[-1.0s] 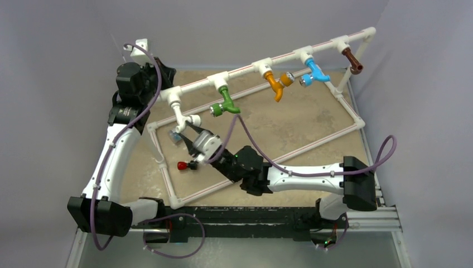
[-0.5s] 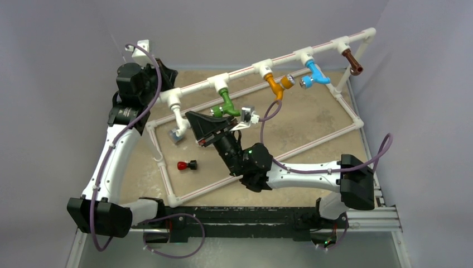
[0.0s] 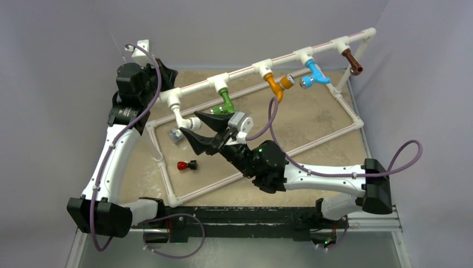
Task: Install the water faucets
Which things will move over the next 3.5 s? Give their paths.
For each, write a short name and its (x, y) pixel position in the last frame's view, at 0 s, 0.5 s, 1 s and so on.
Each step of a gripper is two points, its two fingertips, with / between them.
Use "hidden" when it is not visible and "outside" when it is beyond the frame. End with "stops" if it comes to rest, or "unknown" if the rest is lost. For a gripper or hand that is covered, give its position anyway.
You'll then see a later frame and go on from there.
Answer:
robot's left gripper: (177, 71)/(177, 71) (177, 71)/(177, 71) (177, 71)/(177, 71) (177, 72)/(178, 72) (178, 72)/(178, 72) (178, 72)/(178, 72) (177, 72)/(180, 72) (176, 65)/(185, 64)
robot's right gripper: (180, 127)/(193, 113) (179, 139)/(187, 120) (176, 124)/(181, 113) (177, 120)/(182, 113) (169, 124)/(187, 109) (177, 135)/(198, 110) (224, 132)/(249, 109) (242, 168)/(262, 158)

